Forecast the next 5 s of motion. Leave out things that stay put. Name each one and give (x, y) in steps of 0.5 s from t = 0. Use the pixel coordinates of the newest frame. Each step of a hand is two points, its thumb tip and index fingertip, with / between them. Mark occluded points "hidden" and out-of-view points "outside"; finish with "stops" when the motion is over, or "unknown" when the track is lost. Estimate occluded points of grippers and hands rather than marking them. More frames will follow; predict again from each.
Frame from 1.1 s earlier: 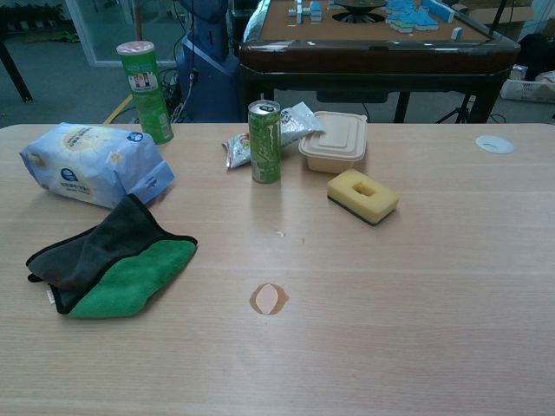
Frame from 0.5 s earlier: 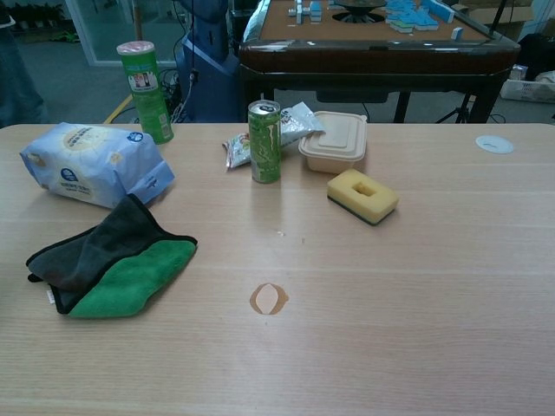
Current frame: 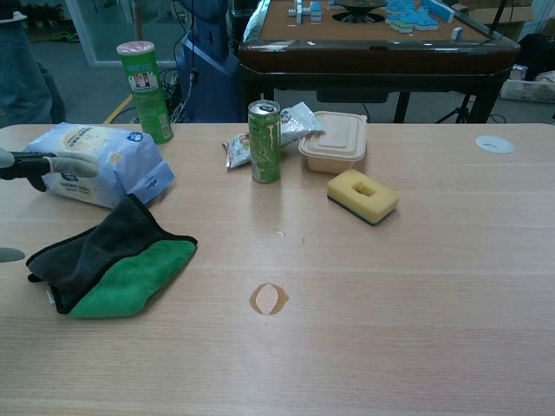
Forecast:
green and grey cloth: (111, 263) (111, 263) (108, 264) (94, 272) (98, 279) (180, 277) (218, 290) (229, 292) (243, 312) (243, 309) (226, 285)
five-fingered robot hand: (23, 255)/(96, 172) (79, 292)/(161, 226) (82, 301)/(150, 252) (89, 300)/(122, 269) (116, 280)/(118, 252) (194, 253)/(190, 224) (242, 263)/(243, 235) (267, 276)/(270, 249) (282, 323)/(291, 296) (279, 319)/(287, 293) (259, 286)/(266, 260)

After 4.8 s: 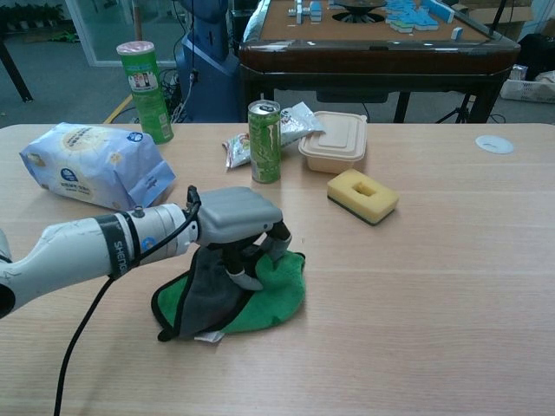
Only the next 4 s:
green and grey cloth: (231, 290) (219, 276) (257, 316) (247, 305) (202, 260) (170, 241) (146, 232) (147, 244) (150, 258)
five-fingered robot hand: (262, 287)/(268, 262) (254, 285)/(262, 258) (292, 358)/(305, 331) (271, 323)/(284, 294) (214, 267)/(224, 243) (151, 236)/(159, 212) (115, 219)/(127, 195) (94, 208)/(135, 150) (42, 181)/(76, 106)

